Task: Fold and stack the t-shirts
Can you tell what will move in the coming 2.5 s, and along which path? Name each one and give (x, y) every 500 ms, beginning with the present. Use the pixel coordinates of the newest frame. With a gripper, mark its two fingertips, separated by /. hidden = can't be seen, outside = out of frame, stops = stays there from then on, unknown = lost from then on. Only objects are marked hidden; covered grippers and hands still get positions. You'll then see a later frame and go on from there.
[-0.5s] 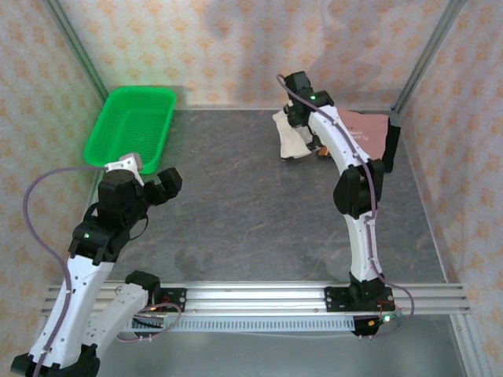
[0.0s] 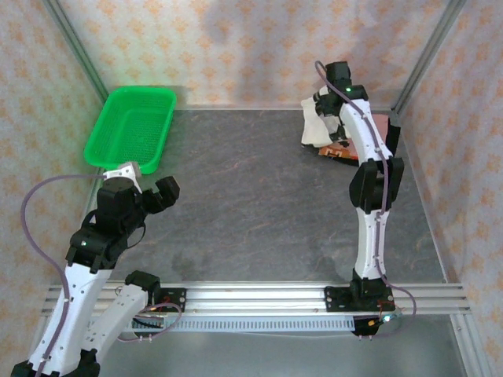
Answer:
white t-shirt with black print: (332, 119) (342, 120) (344, 123) (345, 126) stops
robot's left gripper: (144, 192)/(172, 181) (140, 199)/(169, 188) (133, 206)/(164, 194) (125, 212)/(155, 199) (128, 195)/(157, 186) (144, 182)/(171, 176)
robot's right gripper: (338, 105)/(339, 105) (359, 111)/(360, 111) (371, 119)/(387, 122) (376, 139)/(404, 151) (352, 181)/(376, 194) (354, 176)/(378, 188)

